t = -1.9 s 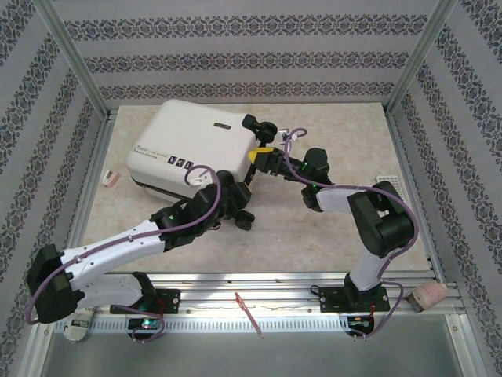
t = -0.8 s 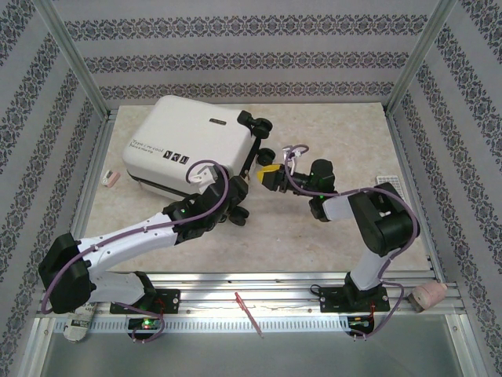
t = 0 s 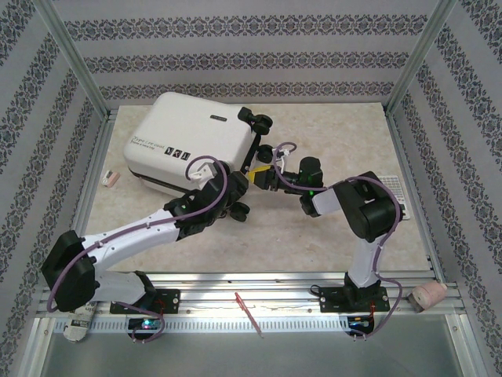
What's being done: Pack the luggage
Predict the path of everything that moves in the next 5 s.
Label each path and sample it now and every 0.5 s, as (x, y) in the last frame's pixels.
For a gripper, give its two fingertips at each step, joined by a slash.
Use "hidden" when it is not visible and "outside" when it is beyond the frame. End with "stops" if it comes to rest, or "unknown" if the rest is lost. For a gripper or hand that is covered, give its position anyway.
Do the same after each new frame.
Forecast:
robot's left gripper: (226, 191)/(241, 179) (234, 188)/(250, 175) (237, 193)/(252, 180) (240, 197)/(256, 184) (240, 200)/(257, 188) (234, 200)/(251, 187) (231, 190)/(247, 176) (238, 183)/(253, 169) (244, 180)/(252, 171) (236, 182)/(248, 169) (225, 185)/(236, 171)
robot's right gripper: (249, 174)/(253, 171) (248, 173)/(250, 170) (251, 172)/(253, 169) (253, 169)/(256, 166) (253, 169)/(257, 166) (249, 170)/(253, 166) (251, 170)/(255, 166) (259, 169)/(262, 167) (260, 171)/(264, 168) (257, 165)/(260, 163) (238, 184)/(240, 180)

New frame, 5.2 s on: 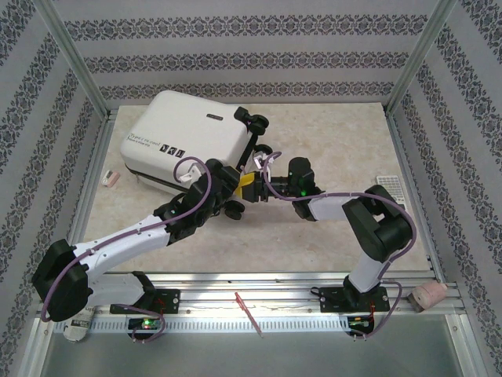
white wheeled suitcase: (191, 146) (191, 146) (206, 145) (216, 143) (216, 143) (209, 144) (201, 145) stops
robot's left gripper: (223, 187)/(234, 172) (223, 186)/(232, 174) (224, 184)/(230, 176) (221, 181)/(228, 174) (217, 183)/(224, 176) (198, 183)/(204, 176) (162, 178)/(170, 172) (159, 170)/(172, 163) (184, 155)/(202, 150) (243, 158)/(266, 160) (242, 161)/(267, 163)
robot's right gripper: (235, 188)/(236, 183) (243, 185)/(246, 179) (247, 183)/(255, 177) (253, 178)/(255, 177) (267, 164)/(267, 165) (273, 158)/(274, 158) (260, 170)/(261, 170) (264, 159)/(264, 159) stops

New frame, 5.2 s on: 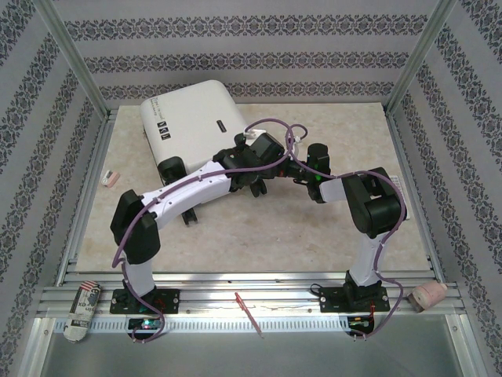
white wheeled suitcase: (199, 145) (199, 145) (199, 145) (199, 148) (202, 153) (204, 156) (208, 157) (210, 158) (211, 158) (213, 158) (217, 159)
robot's left gripper: (244, 160)/(267, 162) (249, 160)/(265, 162) (247, 162)/(261, 163) (246, 168)/(259, 172) (236, 187)/(248, 191) (236, 195)/(248, 201) (238, 198)/(250, 205) (238, 200)/(250, 207) (239, 200)/(250, 207) (240, 201)/(251, 208) (243, 204)/(254, 212)
robot's right gripper: (262, 160)/(262, 160) (262, 160)/(262, 160) (262, 161)/(262, 161) (261, 170)/(262, 170) (257, 175)/(257, 175) (258, 174)/(258, 174) (262, 166)/(262, 166) (265, 160)/(265, 160) (266, 154)/(266, 154) (271, 144)/(271, 144) (277, 132)/(277, 132)

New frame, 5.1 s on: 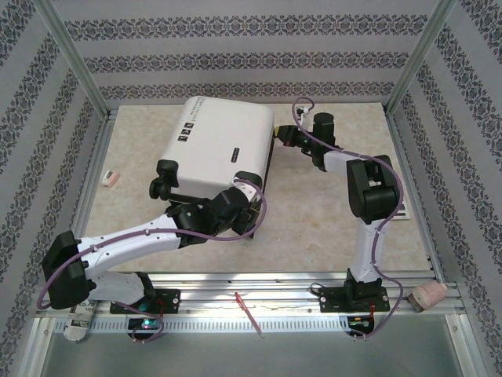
white wheeled suitcase: (217, 159) (223, 160) (229, 159) (235, 156) (238, 154) (238, 154) (238, 154) (238, 153) (237, 154) (234, 157) (234, 153)
robot's left gripper: (244, 205)/(255, 213) (241, 208)/(255, 220) (207, 197)/(224, 203) (186, 183)/(204, 184) (165, 159)/(181, 155) (203, 183)/(221, 189) (217, 196)/(234, 204) (223, 196)/(232, 202) (221, 198)/(230, 204) (208, 192)/(227, 205) (185, 181)/(208, 184)
robot's right gripper: (277, 129)/(277, 129) (288, 133)/(288, 133) (298, 149)/(298, 149) (291, 167)/(291, 167) (286, 175)/(286, 175) (286, 175)/(286, 175) (286, 175)/(286, 175) (294, 165)/(294, 165) (313, 139)/(313, 139) (322, 121)/(332, 128) (293, 108)/(302, 113)

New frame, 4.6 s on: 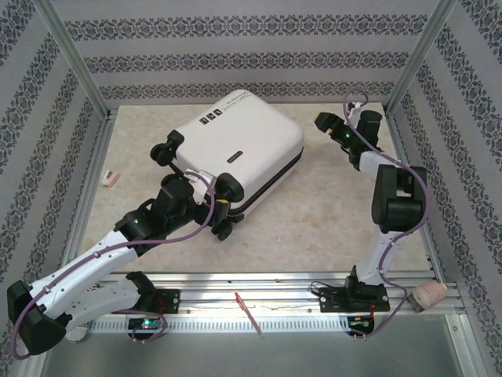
white wheeled suitcase: (233, 158) (235, 151) (237, 144) (223, 144) (217, 145) (214, 141) stops
robot's left gripper: (203, 190)/(224, 202) (180, 174)/(203, 175) (171, 159)/(191, 153) (157, 134)/(177, 126) (139, 159)/(161, 146) (139, 156)/(158, 140) (130, 146)/(145, 128) (140, 130)/(150, 114) (142, 129)/(146, 120) stops
robot's right gripper: (316, 117)/(327, 124) (288, 113)/(295, 119) (291, 134)/(295, 138) (269, 165)/(274, 166) (260, 175)/(264, 177) (261, 178)/(265, 180) (261, 181)/(265, 182) (262, 185)/(267, 186) (253, 205)/(262, 200) (248, 209)/(257, 201) (242, 201)/(249, 194)

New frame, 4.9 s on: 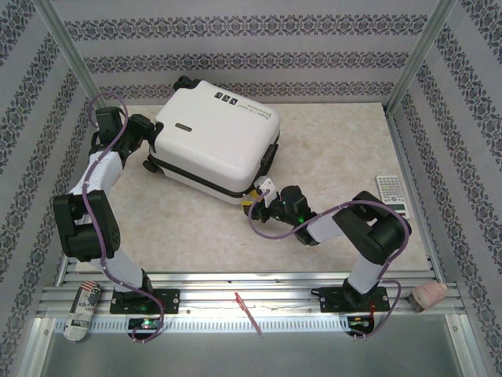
white wheeled suitcase: (213, 141) (213, 141) (217, 137) (218, 135) (218, 135) (219, 131) (218, 136) (216, 139) stops
robot's left gripper: (142, 131)/(146, 122) (142, 131)/(146, 121) (145, 127)/(150, 118) (147, 124)/(153, 115) (150, 123)/(155, 115) (152, 123)/(158, 115) (144, 123)/(156, 115) (153, 98)/(176, 96) (242, 135)/(258, 147) (246, 146)/(260, 160) (248, 144)/(263, 160)
robot's right gripper: (242, 202)/(250, 194) (244, 201)/(244, 200) (249, 196)/(249, 196) (255, 190)/(255, 190) (263, 176)/(263, 176) (268, 166)/(269, 166) (262, 178)/(262, 178) (256, 189)/(256, 189) stops

